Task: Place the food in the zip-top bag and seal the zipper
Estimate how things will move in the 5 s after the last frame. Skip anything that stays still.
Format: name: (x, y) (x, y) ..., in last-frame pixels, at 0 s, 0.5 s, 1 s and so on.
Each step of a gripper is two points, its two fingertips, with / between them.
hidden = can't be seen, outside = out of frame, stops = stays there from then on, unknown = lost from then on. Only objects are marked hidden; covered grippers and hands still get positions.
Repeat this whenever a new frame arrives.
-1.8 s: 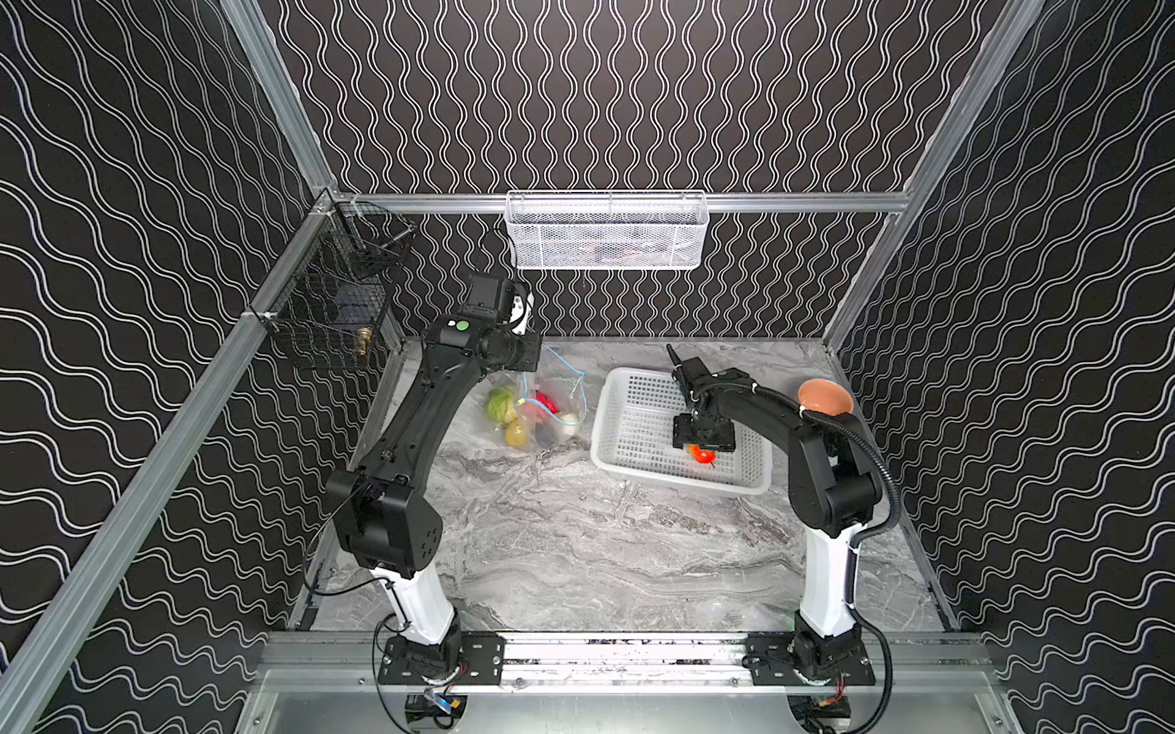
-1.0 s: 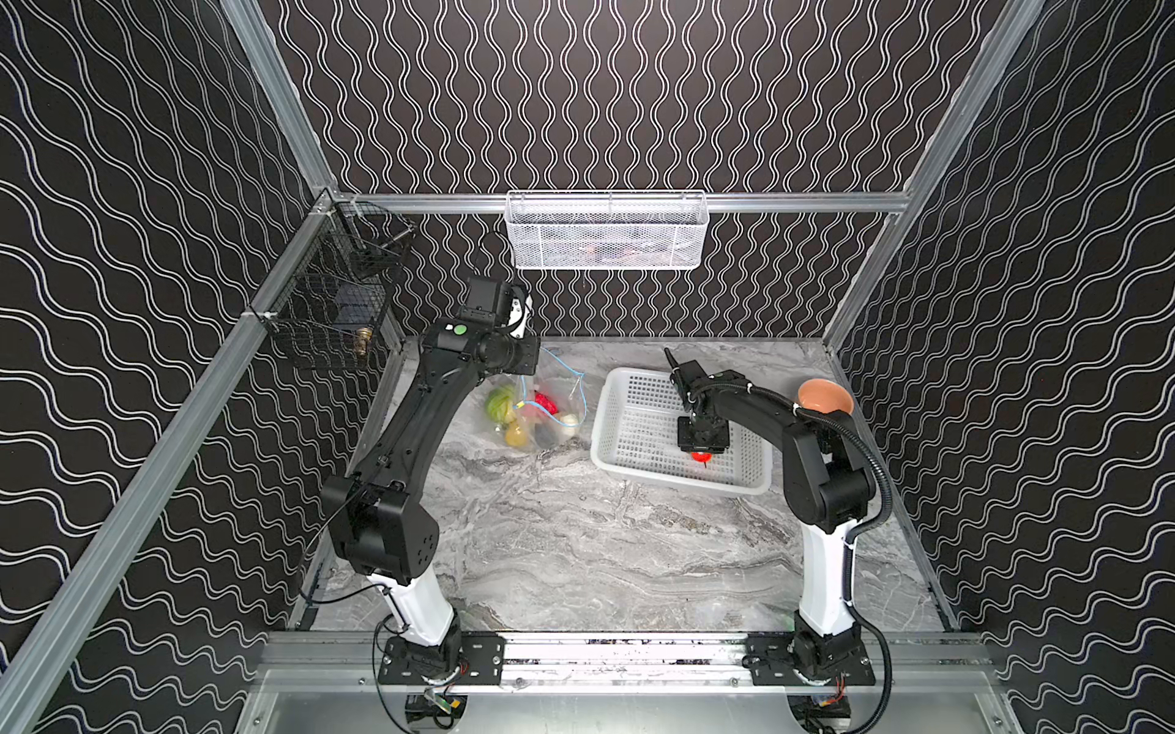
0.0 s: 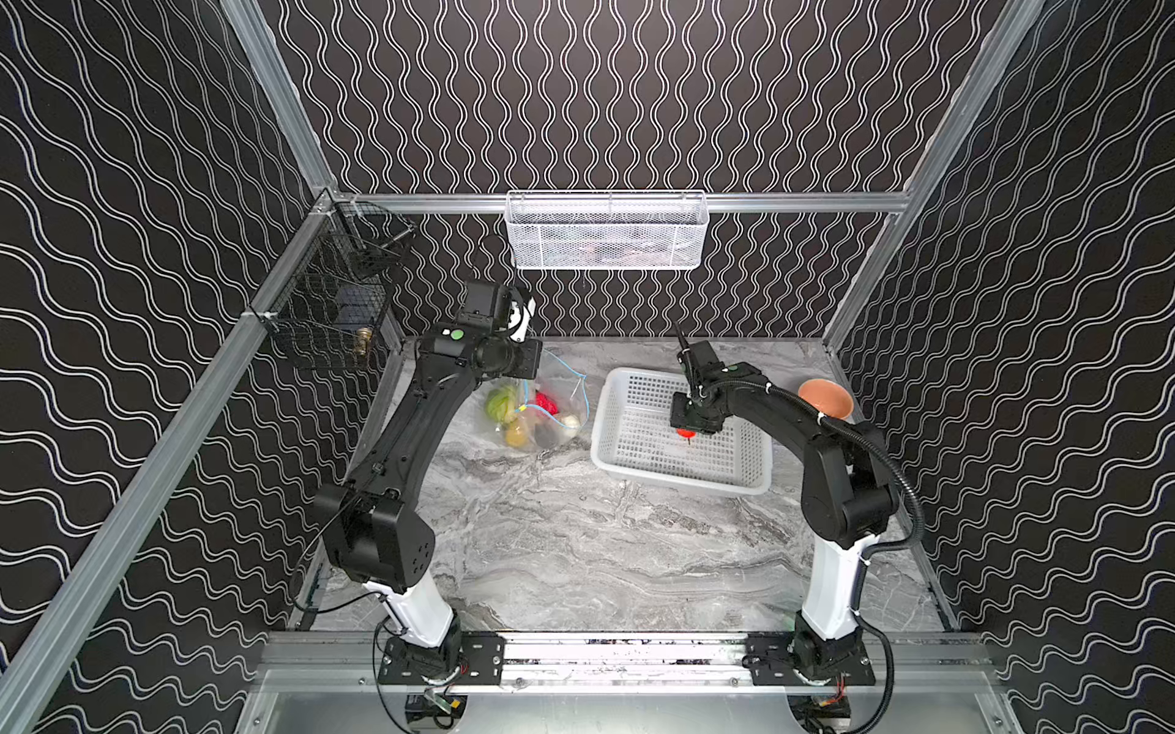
red-yellow mango: (687, 428) (677, 397) (663, 362) (628, 353) (600, 349) (575, 358) (560, 371) (552, 381) (546, 406) stops
robot's right gripper: (674, 423)/(693, 427) (665, 394)/(682, 400) (652, 364)/(668, 369) (616, 355)/(630, 357) (585, 354)/(600, 353) (561, 369)/(574, 368) (541, 378)/(556, 377) (542, 383)/(559, 382) (536, 384)/(565, 382) (541, 380)/(578, 373) (566, 361)/(611, 351)

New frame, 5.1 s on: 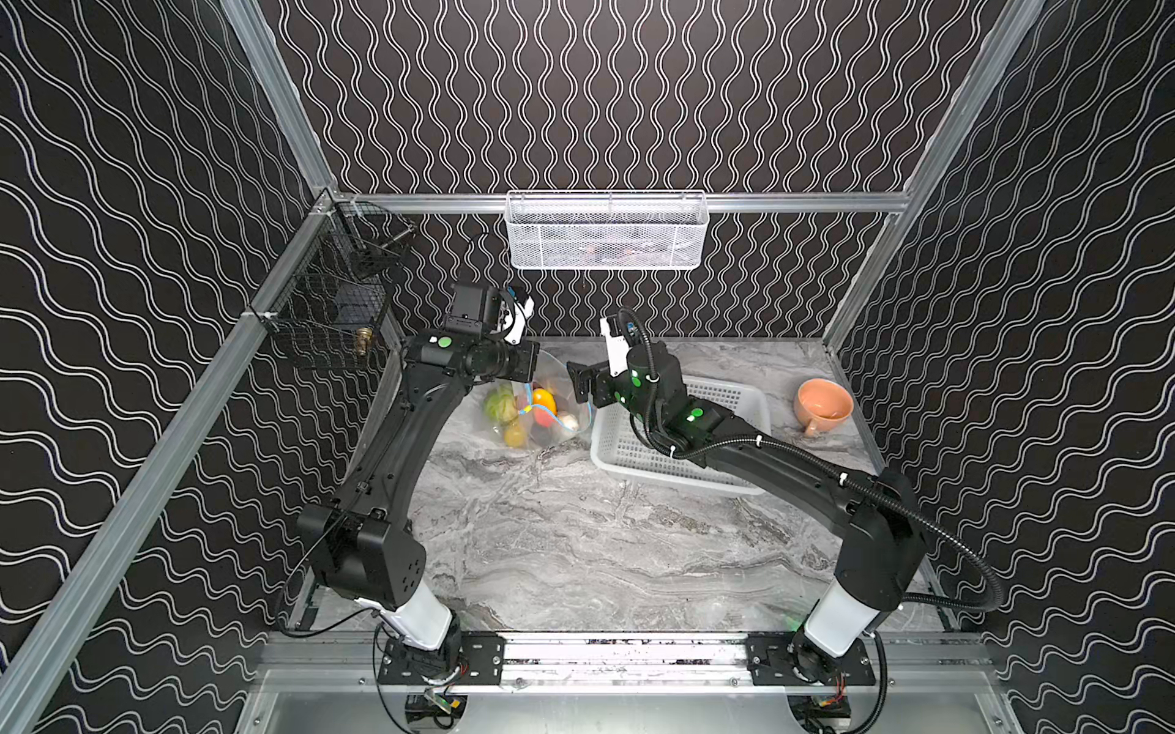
robot's left gripper: (533, 360)/(533, 360) (530, 362)/(530, 362) (537, 369)/(537, 369) (556, 370)/(556, 370) (557, 373)/(557, 373) (553, 372)/(554, 372) (524, 337)/(567, 359) (456, 355)/(505, 375) (478, 395)/(518, 425) (504, 405)/(534, 438) (525, 401)/(546, 426)
robot's right gripper: (568, 365)/(613, 351) (554, 419)/(579, 370) (536, 437)/(544, 399) (531, 432)/(534, 406) (541, 427)/(541, 407) (546, 415)/(546, 412) (538, 407)/(539, 404) (537, 413)/(538, 410) (538, 412)/(539, 409) (563, 403)/(565, 400) (559, 392)/(560, 389)

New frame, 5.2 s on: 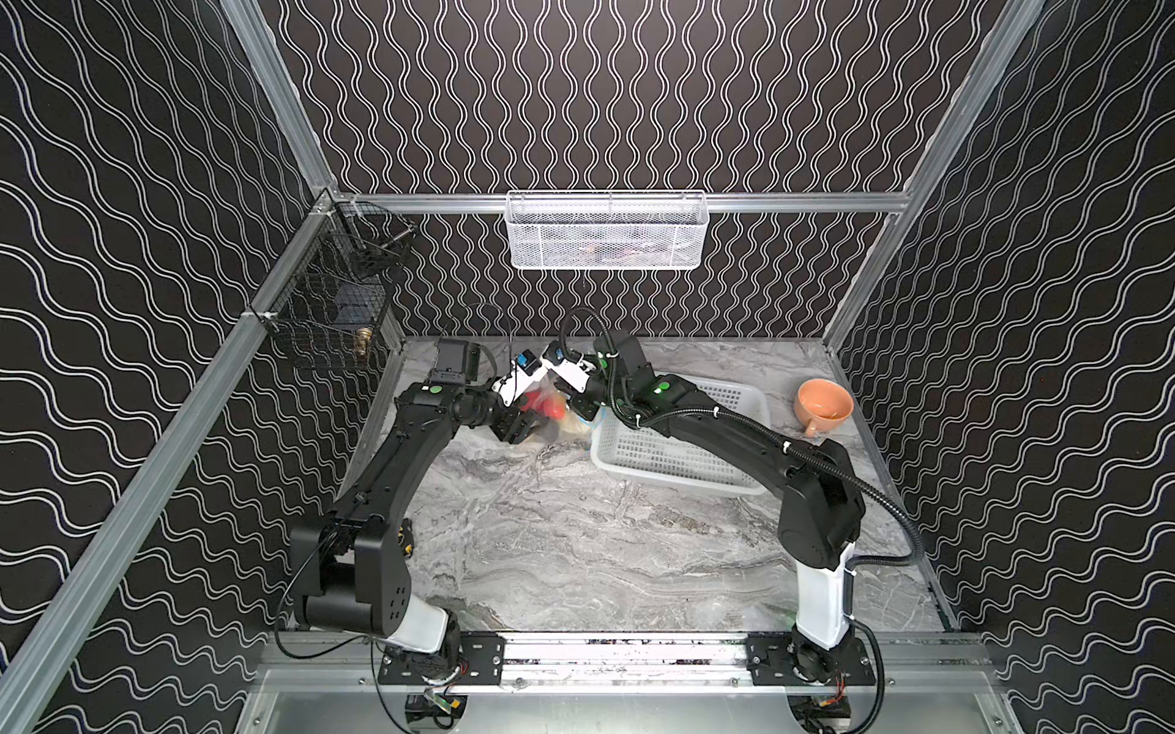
robot's left gripper: (530, 402)/(547, 423) (533, 398)/(548, 417) (533, 401)/(545, 416) (518, 405)/(536, 425) (527, 391)/(544, 418) (536, 384)/(550, 412) (547, 395)/(547, 395) stops
robot's right gripper: (553, 388)/(555, 385) (538, 381)/(539, 378) (525, 400)/(526, 397) (545, 390)/(546, 388) (553, 399)/(553, 396) (549, 397)/(550, 395) (543, 393)/(544, 388) (555, 399)/(562, 379) (553, 394)/(556, 382) stops

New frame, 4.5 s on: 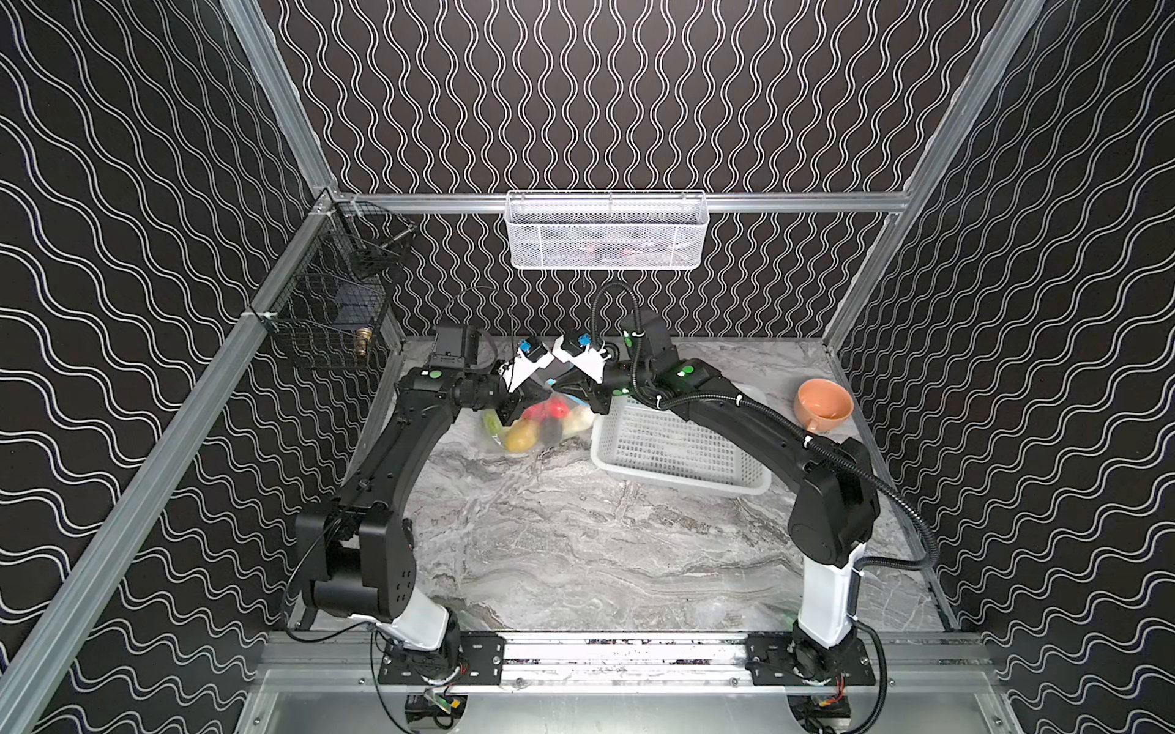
robot's left gripper: (549, 395)/(549, 395) (546, 387)/(553, 401) (554, 390)/(555, 390) (552, 384)/(552, 384) (546, 371)/(547, 371) (544, 370)/(544, 370) (538, 363)/(538, 363) (527, 350)/(527, 350) (520, 348)/(520, 348) (509, 342)/(510, 343) (502, 336)/(502, 336)
robot's right gripper: (553, 388)/(554, 385) (553, 388)/(554, 386) (553, 385)/(554, 382) (551, 379)/(552, 376) (550, 367)/(551, 364) (553, 367)/(554, 364) (564, 366)/(565, 363) (574, 361)/(575, 358) (577, 362)/(578, 359) (582, 363)/(583, 360) (594, 363)/(595, 360)

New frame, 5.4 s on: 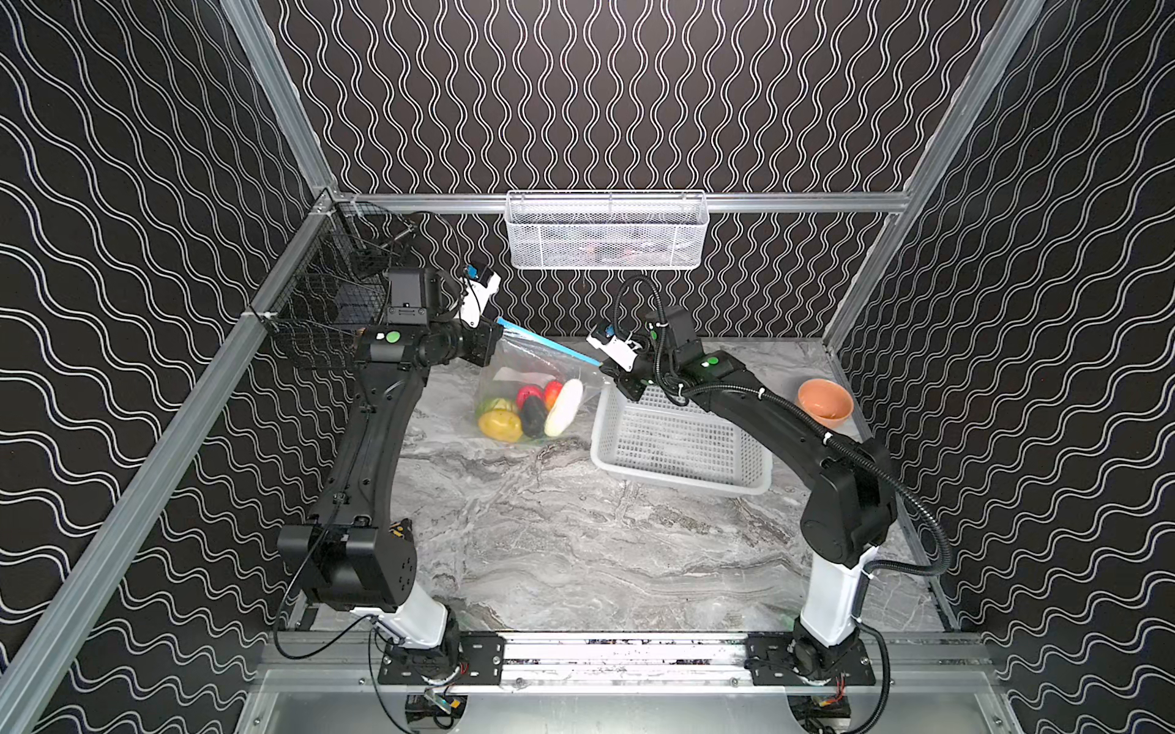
red-yellow mango: (554, 395) (549, 393) (560, 385) (553, 406) (543, 431) hidden (557, 400) stops
clear zip-top bag: (534, 385) (536, 382) (542, 380) (531, 398) (524, 422) (534, 404) stops
green cabbage: (497, 413) (492, 409) (514, 406) (496, 426) (502, 460) (527, 448) (521, 435) stops
yellow potato: (499, 426) (492, 420) (510, 417) (494, 437) (492, 466) (506, 430) (503, 406) stops
white oblong vegetable: (564, 407) (558, 406) (571, 398) (554, 426) (552, 435) (552, 397) (540, 385) (532, 385) stops
red pepper: (529, 396) (525, 396) (547, 387) (540, 407) (538, 442) (560, 451) (553, 433) stops
robot's left gripper: (499, 331)/(499, 331) (498, 326)/(499, 326) (492, 323)/(492, 324) (482, 339)/(482, 339) (479, 363)/(479, 363) (487, 341)/(487, 341) (492, 346)/(492, 346) (468, 341)/(499, 342) (458, 334)/(498, 334) (456, 347)/(497, 346) (449, 364)/(492, 361)
robot's right gripper: (603, 369)/(605, 366) (613, 378)/(614, 375) (608, 362)/(610, 359) (592, 389)/(593, 386) (577, 381)/(579, 379) (573, 353)/(574, 351) (570, 349)/(572, 348) (565, 349)/(583, 333) (570, 344)/(598, 318) (584, 348)/(614, 320) (621, 364)/(657, 337)

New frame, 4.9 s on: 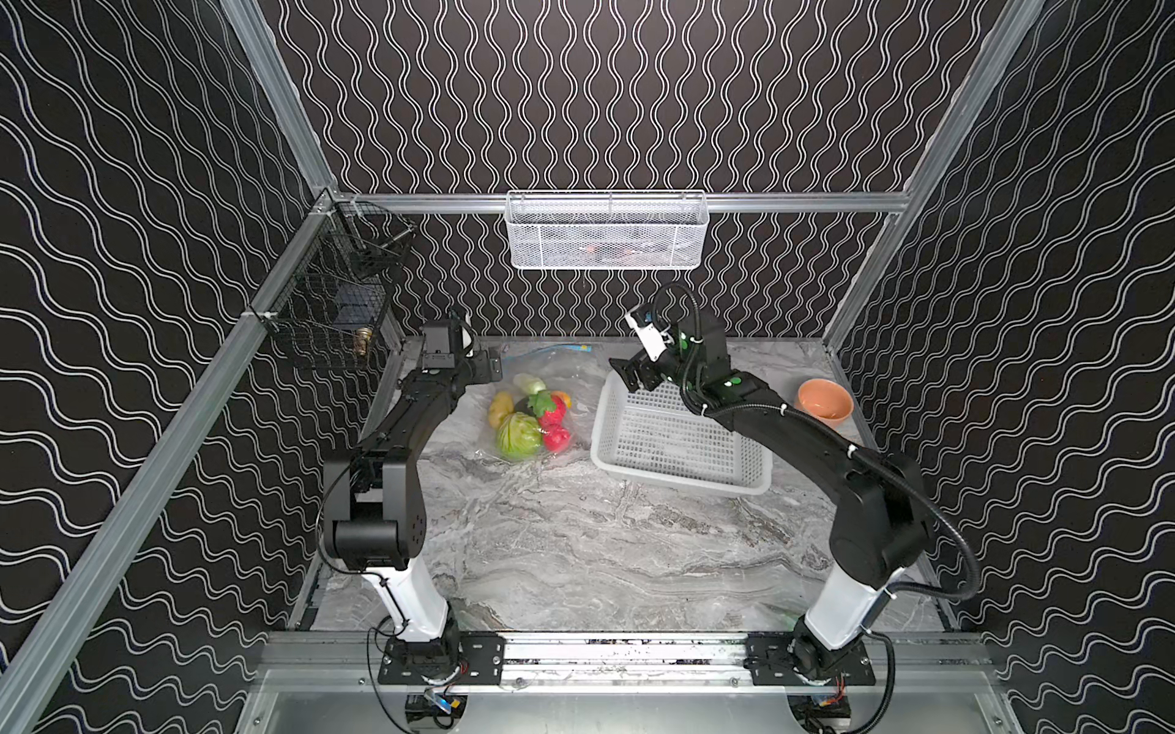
robot's left gripper: (453, 361)/(495, 359) (442, 387)/(486, 385) (441, 424)/(485, 423) (438, 443)/(481, 440) (437, 444)/(481, 441) (451, 445)/(494, 446) stops
robot's right gripper: (611, 361)/(646, 332) (683, 359)/(729, 348) (732, 386)/(780, 394) (753, 410)/(801, 423) (773, 417)/(822, 435) (789, 434)/(837, 454) (785, 434)/(833, 452) (771, 427)/(817, 438) stops

